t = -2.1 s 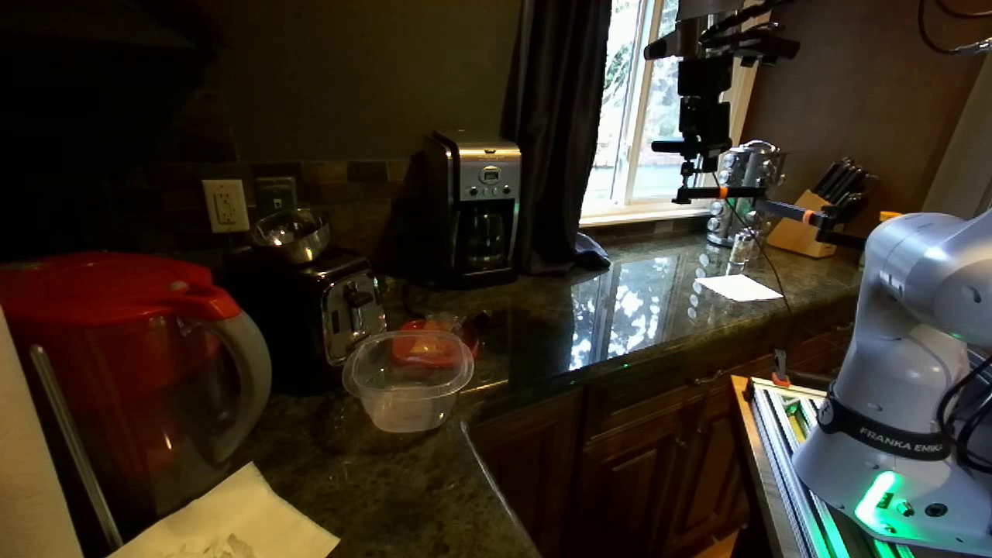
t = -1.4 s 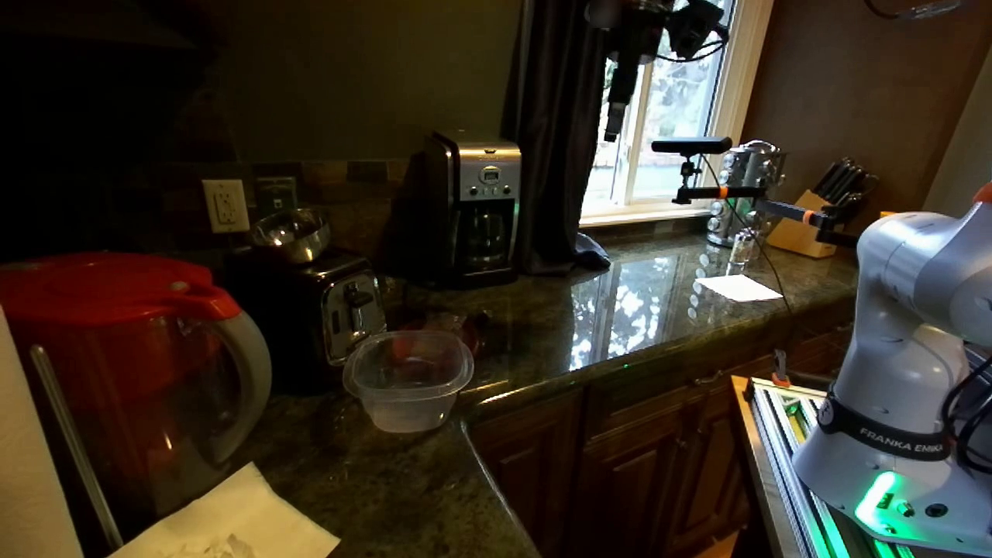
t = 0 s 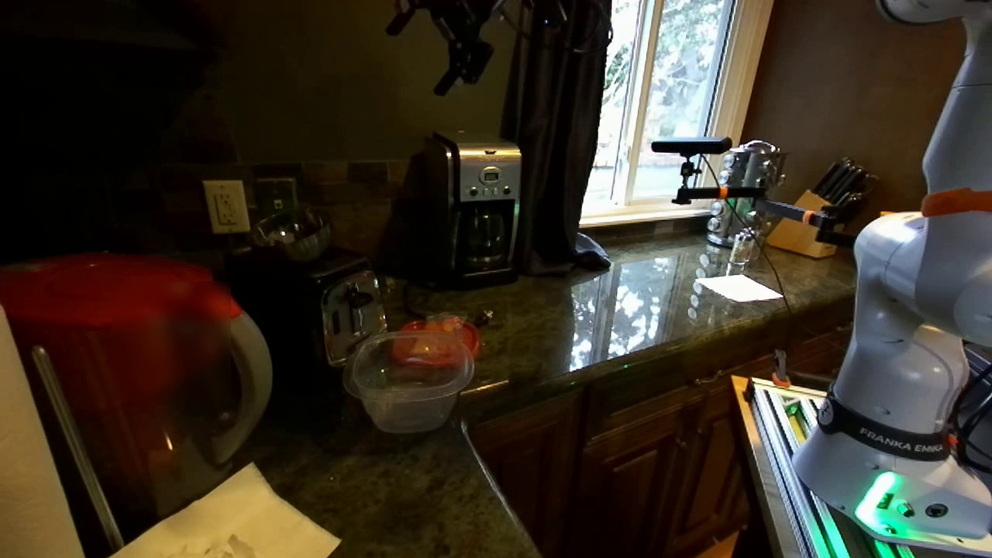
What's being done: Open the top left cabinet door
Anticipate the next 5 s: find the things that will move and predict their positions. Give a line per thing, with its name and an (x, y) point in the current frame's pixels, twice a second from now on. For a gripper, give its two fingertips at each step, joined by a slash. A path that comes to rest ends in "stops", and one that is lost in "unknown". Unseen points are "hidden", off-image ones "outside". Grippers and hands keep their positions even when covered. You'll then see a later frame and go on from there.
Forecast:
black two-finger robot gripper: (437, 93)/(389, 33) (412, 49)/(372, 27) (387, 18)/(359, 14) (374, 11)/(357, 2) outside outside outside outside outside outside outside

